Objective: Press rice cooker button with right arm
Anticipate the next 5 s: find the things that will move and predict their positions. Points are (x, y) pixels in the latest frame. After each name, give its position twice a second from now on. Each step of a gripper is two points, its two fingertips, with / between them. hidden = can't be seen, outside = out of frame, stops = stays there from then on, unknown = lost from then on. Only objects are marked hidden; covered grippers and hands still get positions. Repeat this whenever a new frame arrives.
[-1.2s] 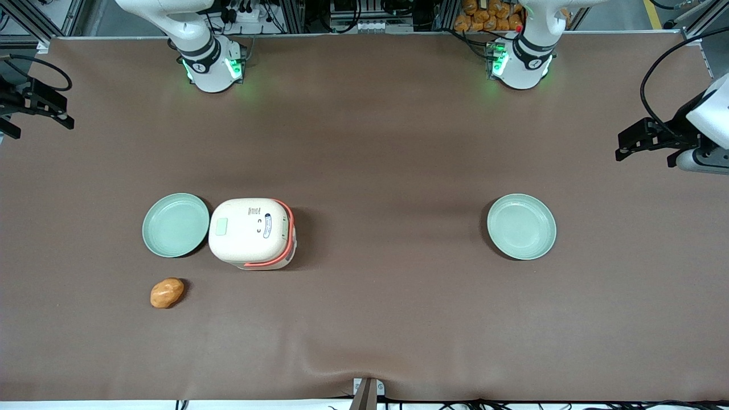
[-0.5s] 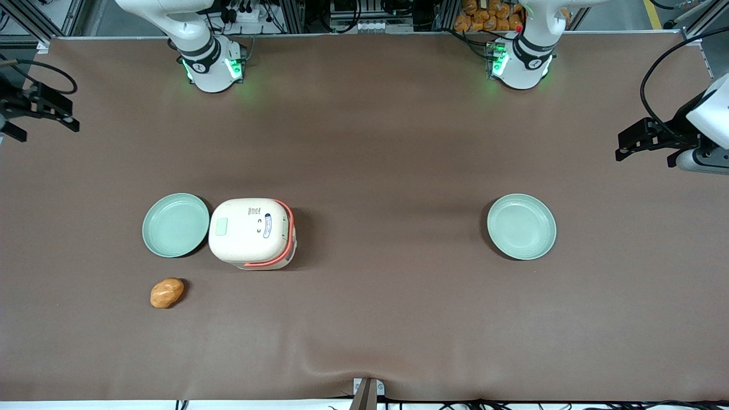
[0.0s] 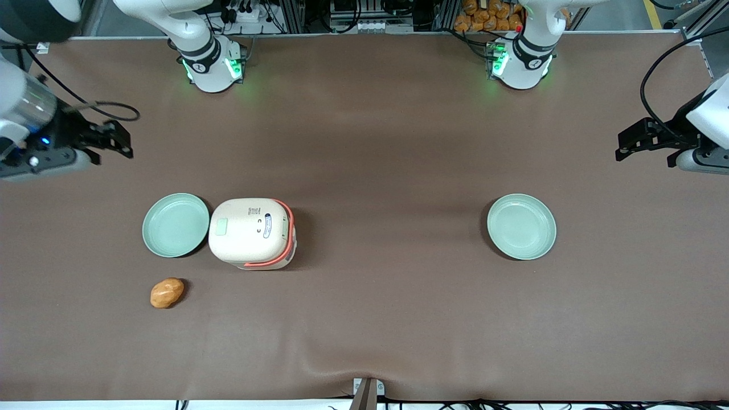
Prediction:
gripper: (99, 160)/(131, 154) (161, 192)/(161, 192) (192, 212)/(192, 212) (208, 223)/(208, 223) (216, 228)/(216, 228) (220, 230)/(220, 230) (221, 230)/(222, 230) (177, 189)/(189, 188) (60, 149)/(108, 146) (4, 132)/(54, 128) (30, 132)/(76, 127)

